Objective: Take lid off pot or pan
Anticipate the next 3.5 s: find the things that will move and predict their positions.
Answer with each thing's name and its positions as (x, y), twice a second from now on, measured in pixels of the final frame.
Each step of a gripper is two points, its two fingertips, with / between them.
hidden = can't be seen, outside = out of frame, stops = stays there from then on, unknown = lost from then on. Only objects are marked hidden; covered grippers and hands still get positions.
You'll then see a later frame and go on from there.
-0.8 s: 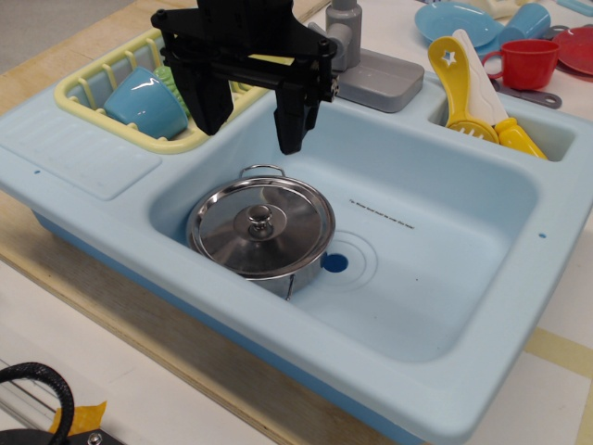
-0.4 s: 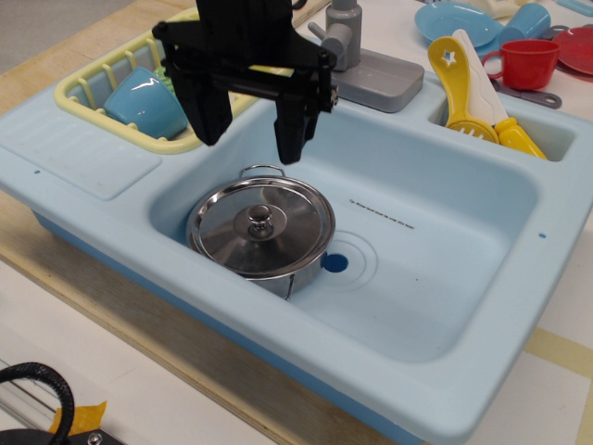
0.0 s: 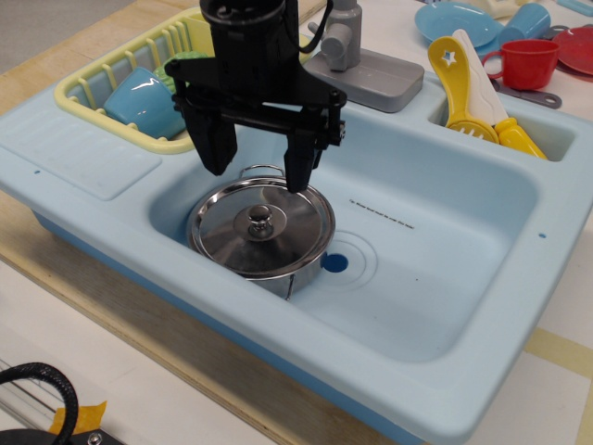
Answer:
steel pot lid: (261, 227) (261, 227) (261, 228) (262, 226) (272, 216) (281, 205) (331, 213) (391, 226)
black robot gripper: (218, 173)/(296, 191) (224, 191)/(295, 206) (230, 209)/(295, 221) (238, 222)/(295, 232) (252, 216)/(295, 222) (267, 210)/(295, 212) (316, 220)/(342, 222) (375, 234)/(401, 235)

